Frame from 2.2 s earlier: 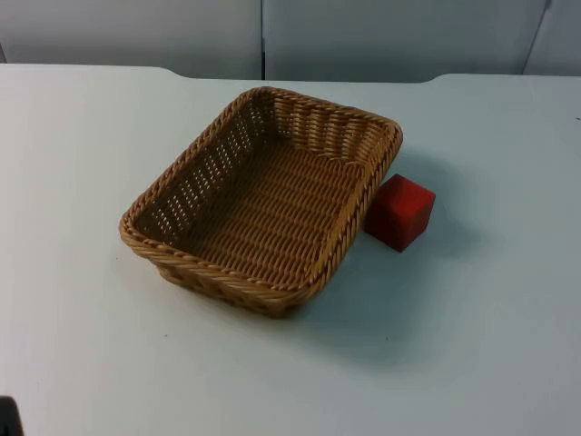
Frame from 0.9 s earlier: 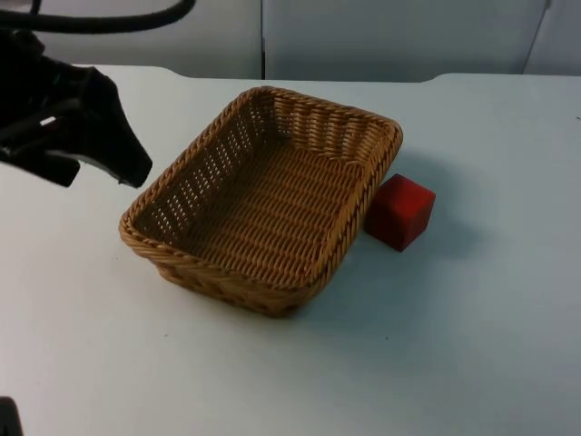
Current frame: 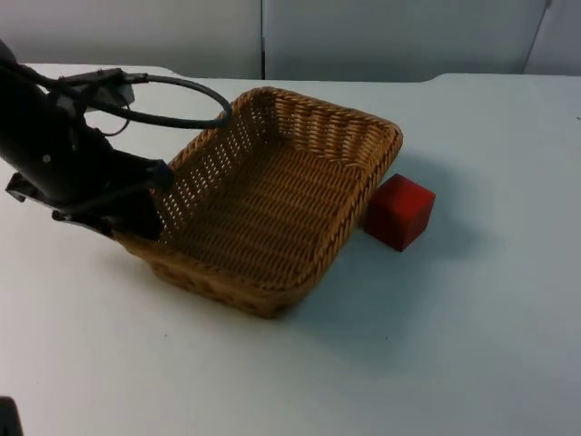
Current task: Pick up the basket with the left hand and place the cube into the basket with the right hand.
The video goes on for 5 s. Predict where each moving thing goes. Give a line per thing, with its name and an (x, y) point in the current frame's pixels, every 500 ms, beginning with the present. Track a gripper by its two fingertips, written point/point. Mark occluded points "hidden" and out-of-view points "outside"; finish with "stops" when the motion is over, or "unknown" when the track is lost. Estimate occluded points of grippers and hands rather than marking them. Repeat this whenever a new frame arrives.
brown wicker basket: (261, 202) (253, 175) (242, 138) (235, 146) (234, 145) (232, 144) (232, 143) (228, 138) (222, 130) stops
left gripper: (155, 238)/(130, 243) (145, 200)/(126, 202) (128, 167)/(108, 170) (119, 171)/(99, 174) (118, 171)/(98, 174) (117, 170)/(96, 173) (117, 169)/(96, 172) (115, 166)/(94, 169) (111, 161)/(91, 163) stops
right gripper: outside outside outside outside outside outside outside outside outside (442, 217)/(436, 192) (391, 210)/(394, 181)

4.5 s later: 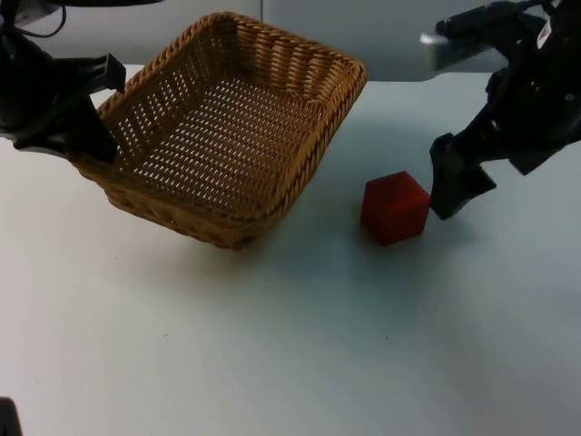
brown wicker basket: (222, 130) (222, 130) (222, 130) (222, 129) (221, 129) (221, 131) (219, 132) (212, 123) (230, 159) (244, 188) (244, 188)
red cube: (396, 208) (396, 208) (396, 208) (401, 168) hidden hidden (254, 134) (250, 128) (271, 162) (285, 188) (285, 188)
left gripper: (111, 161)/(91, 163) (111, 161)/(91, 163) (111, 161)/(91, 163) (111, 161)/(91, 163) (111, 161)/(91, 163) (110, 160)/(90, 163) (109, 159)/(89, 161) (105, 152)/(85, 155) (138, 184)/(98, 192) (140, 146)/(85, 150) outside
right gripper: (442, 217)/(436, 192) (391, 210)/(394, 181) (370, 227)/(378, 191) (378, 191)/(387, 156) outside outside (229, 66)/(227, 39) outside outside outside outside

